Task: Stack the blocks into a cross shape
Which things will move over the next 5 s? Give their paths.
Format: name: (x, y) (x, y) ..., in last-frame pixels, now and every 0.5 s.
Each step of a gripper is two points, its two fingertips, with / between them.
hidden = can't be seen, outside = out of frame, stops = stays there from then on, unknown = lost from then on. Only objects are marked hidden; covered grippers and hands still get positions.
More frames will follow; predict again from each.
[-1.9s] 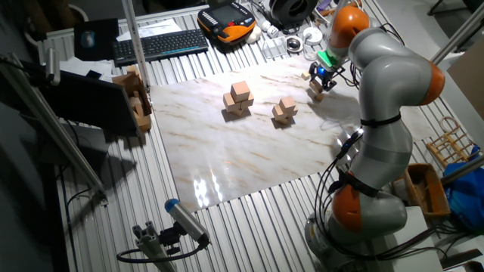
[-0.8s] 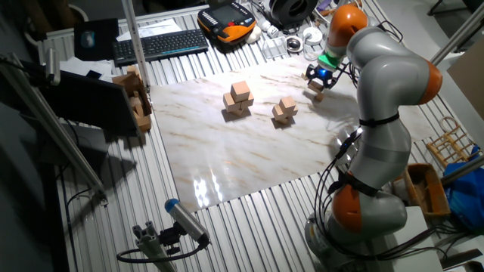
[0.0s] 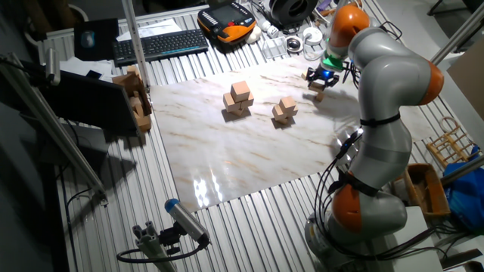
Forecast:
small wooden cube: (313, 86) (313, 87) (314, 88) (315, 89) (317, 91) (319, 93) stops
gripper: (308, 85)/(319, 88) (308, 86)/(320, 87) (309, 87)/(320, 87) (310, 88)/(321, 86) (313, 90)/(323, 86) (315, 91)/(325, 88) stops

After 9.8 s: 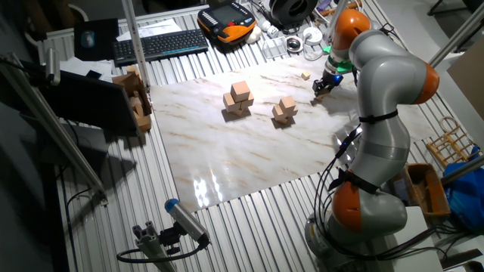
gripper: (314, 94)/(325, 91) (315, 94)/(325, 91) (314, 94)/(325, 91) (314, 94)/(325, 91) (314, 94)/(326, 91) (314, 94)/(326, 91) (313, 93)/(326, 90) (314, 87)/(326, 84) (312, 82)/(324, 77) (310, 81)/(318, 77) (311, 79)/(314, 78)

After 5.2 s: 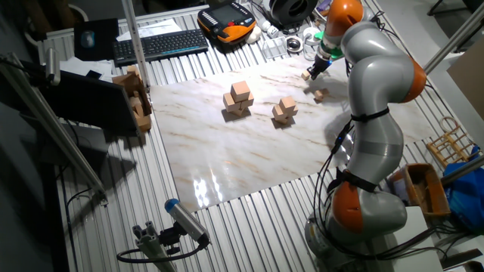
gripper: (311, 77)/(311, 77) (310, 76)/(310, 76) (310, 76)/(310, 76) (310, 74)/(310, 74) (307, 72)/(308, 72) (304, 74)/(311, 70) stops

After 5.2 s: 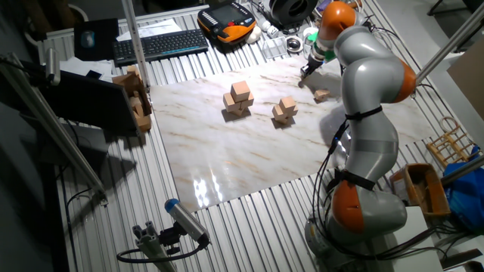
small pale wooden cube: (306, 76) (310, 74) (315, 72) (318, 74) (318, 76) (319, 77) (322, 80) (324, 83) (324, 87) stops
gripper: (302, 76)/(306, 73) (304, 73)/(309, 71) (312, 71)/(317, 70) (314, 74)/(319, 73) (314, 74)/(319, 73) (314, 74)/(320, 73) (319, 78)/(324, 77) (320, 83)/(326, 82) (321, 85)/(326, 84) stops

